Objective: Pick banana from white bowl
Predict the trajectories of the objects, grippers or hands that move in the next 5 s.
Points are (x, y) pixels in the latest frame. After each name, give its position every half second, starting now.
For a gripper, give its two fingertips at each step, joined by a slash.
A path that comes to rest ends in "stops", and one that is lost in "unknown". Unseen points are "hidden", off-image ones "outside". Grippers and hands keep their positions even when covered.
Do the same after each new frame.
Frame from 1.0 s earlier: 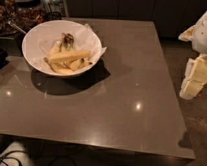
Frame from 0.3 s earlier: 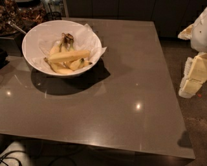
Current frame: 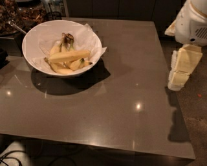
robot gripper: (174, 88)/(166, 34) (154, 79)/(146, 31) (146, 75)/(138, 29) (128, 69)/(122, 24) (106, 61)/(102, 19) (98, 61)/(95, 20) (91, 61)/(88, 22) (82, 62)/(80, 27) (75, 61)/(74, 34) (73, 58)/(72, 43) (73, 58)/(73, 45)

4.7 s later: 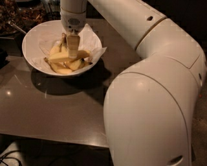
single yellow banana: (69, 56) (69, 56) (69, 56) (69, 56) (70, 56) (70, 56) (71, 56) (70, 54) (70, 50) (68, 48) (72, 51)
robot gripper: (73, 57)/(72, 44) (73, 58)/(73, 45) (73, 59)/(72, 47) (73, 61)/(73, 48) (73, 62)/(73, 50) (73, 62)/(73, 51) (73, 62)/(73, 52) (72, 59)/(72, 50) (71, 56)/(70, 46) (70, 54)/(69, 44) (73, 58)/(73, 47)

